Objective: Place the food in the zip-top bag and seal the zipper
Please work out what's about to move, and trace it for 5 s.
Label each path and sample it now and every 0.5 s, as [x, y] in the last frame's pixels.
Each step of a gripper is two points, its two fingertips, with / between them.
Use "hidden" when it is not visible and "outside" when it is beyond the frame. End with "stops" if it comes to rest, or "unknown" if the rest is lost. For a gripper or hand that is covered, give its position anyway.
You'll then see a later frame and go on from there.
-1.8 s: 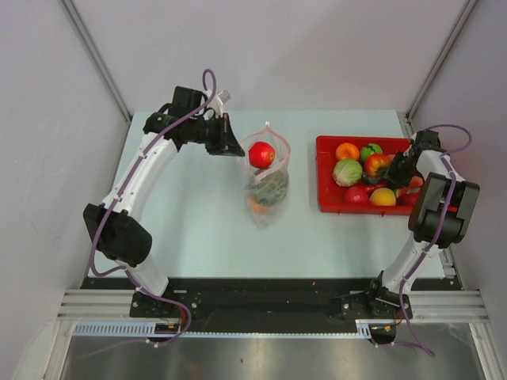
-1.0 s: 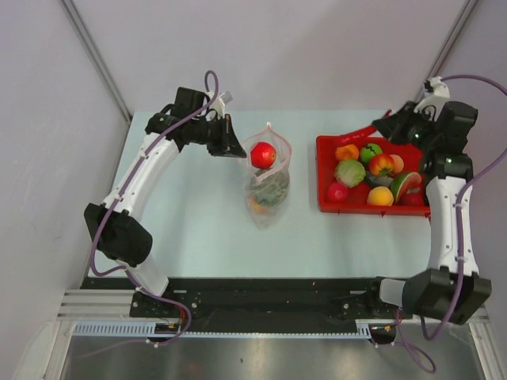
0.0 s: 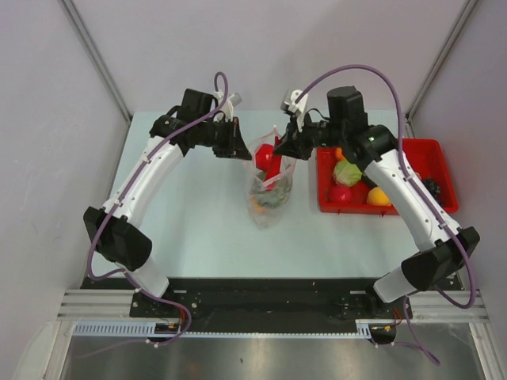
red chili pepper: [273, 164] [260, 183] [258, 190] [260, 187] stops
red apple: hidden hidden hidden [412, 199] [412, 199] [412, 199] [412, 199] [412, 199] [413, 199] [413, 194] [383, 167]
robot's right gripper: [274, 149]/[275, 148] [260, 166]/[260, 165] [258, 172]/[259, 171] [273, 139]/[284, 126] [387, 128]/[408, 122] [413, 170]/[429, 168] [403, 185]/[417, 185] [409, 192]/[428, 189] [401, 196]/[422, 193] [403, 205]/[421, 203] [385, 154]/[403, 150]

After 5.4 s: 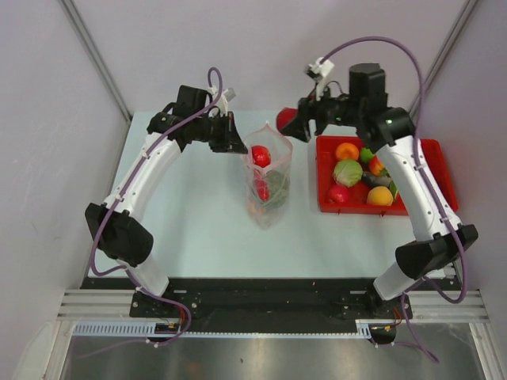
clear zip-top bag: [267, 175] [267, 177] [267, 177] [267, 179] [267, 183] [268, 186] [265, 190] [261, 194] [256, 208] stops
red chili pepper: [261, 183] [260, 184] [258, 188] [259, 190] [258, 194] [257, 197] [252, 200] [246, 204] [240, 207] stops
red apple: [288, 120] [261, 157] [261, 170] [263, 173] [265, 178] [266, 182] [263, 187] [260, 192] [256, 205] stops
large red tomato: [259, 156] [260, 154] [257, 160] [260, 162] [265, 168] [269, 173] [272, 176] [275, 179] [277, 200] [280, 206] [279, 205]
dark green round melon: [272, 187] [271, 188] [271, 192] [272, 193] [272, 198] [272, 201] [267, 205] [263, 210] [255, 221] stops
robot's left gripper: [247, 151]/[247, 151] [246, 153]/[246, 153] [245, 156]/[245, 156] [249, 159]/[249, 159] [266, 167]/[269, 168] [266, 174]/[277, 178] [269, 176]/[270, 177] [257, 183]/[257, 183] [242, 200]/[242, 200] [250, 194]/[250, 194] [249, 198]/[249, 198]
robot's right gripper: [283, 129]/[294, 115] [255, 158]/[267, 139] [285, 136]/[298, 123] [287, 161]/[287, 160] [267, 173]/[267, 173] [267, 164]/[267, 164] [269, 161]/[269, 161] [300, 148]/[320, 140] [310, 200]/[313, 174] [293, 217]/[293, 205] [294, 204]/[295, 196]

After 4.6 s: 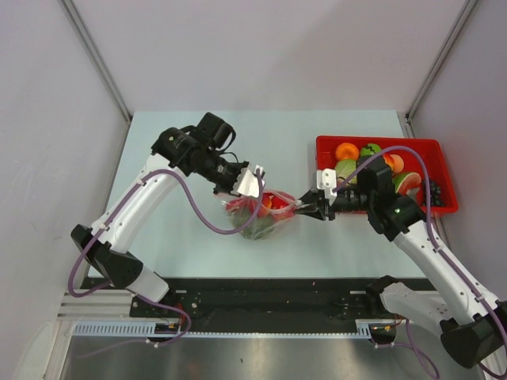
clear zip-top bag: [258, 211] [255, 212] [257, 212] [262, 210] [268, 206] [269, 215] [270, 225] [276, 224] [276, 205] [281, 196] [264, 170]
red chili pepper: [243, 204] [241, 209] [242, 209] [247, 204] [255, 193] [261, 208] [266, 224] [272, 220] [272, 200] [277, 185] [260, 160]
red apple: [260, 206] [258, 207] [259, 207] [262, 203] [268, 197] [265, 217] [261, 237] [269, 238] [263, 213] [262, 194] [245, 167]
large red tomato: [280, 206] [279, 205] [280, 203] [285, 204] [291, 208] [293, 207] [295, 207] [297, 204] [302, 195] [306, 195] [287, 170]
dark green round melon: [256, 222] [256, 225] [256, 224] [258, 222] [261, 217] [270, 222] [279, 226] [283, 226] [281, 212] [278, 207] [258, 183]
small orange-red fruit: hidden hidden hidden hidden [283, 226] hidden hidden hidden hidden [294, 215] [272, 194]
robot's left gripper: [251, 194]/[251, 194] [248, 198]/[248, 198] [249, 197]/[249, 197] [256, 175]/[253, 192] [286, 157]/[285, 179] [305, 182]/[302, 196] [302, 189]/[302, 192] [294, 193]/[294, 194] [273, 190]/[274, 192] [233, 180]/[234, 181] [216, 153]/[217, 154]
robot's right gripper: [293, 210]/[293, 204] [294, 204]/[296, 193] [294, 199]/[295, 194] [294, 195]/[294, 195] [295, 193]/[295, 193] [296, 194]/[296, 194] [297, 193]/[297, 193] [303, 190]/[303, 190] [313, 181]/[313, 181] [320, 173]/[320, 173] [303, 147]/[303, 147]

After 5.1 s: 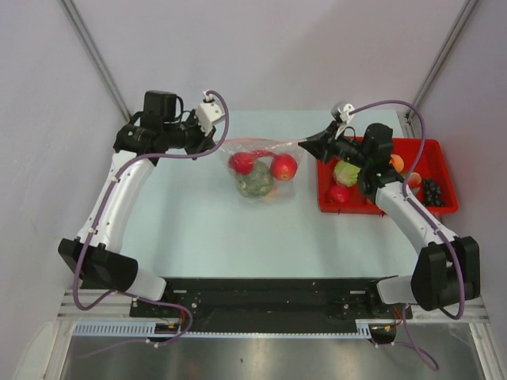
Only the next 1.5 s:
clear zip-top bag: [261, 165] [258, 184] [261, 209] [260, 210]
red chili pepper: [257, 155] [251, 187] [257, 218] [257, 220]
red apple: [242, 162] [243, 202] [248, 227] [249, 230]
large red tomato: [284, 166] [277, 186] [281, 215] [280, 216]
dark green round melon: [254, 179] [257, 183] [257, 195] [256, 198]
small orange-red fruit: [268, 190] [260, 163] [266, 171] [265, 172]
robot's left gripper: [214, 143]/[214, 145] [219, 207]/[219, 208] [219, 216]/[222, 238] [201, 159]/[220, 177]
robot's right gripper: [300, 141]/[300, 141] [286, 195]/[286, 195] [301, 245]/[298, 221] [322, 191]/[339, 169]

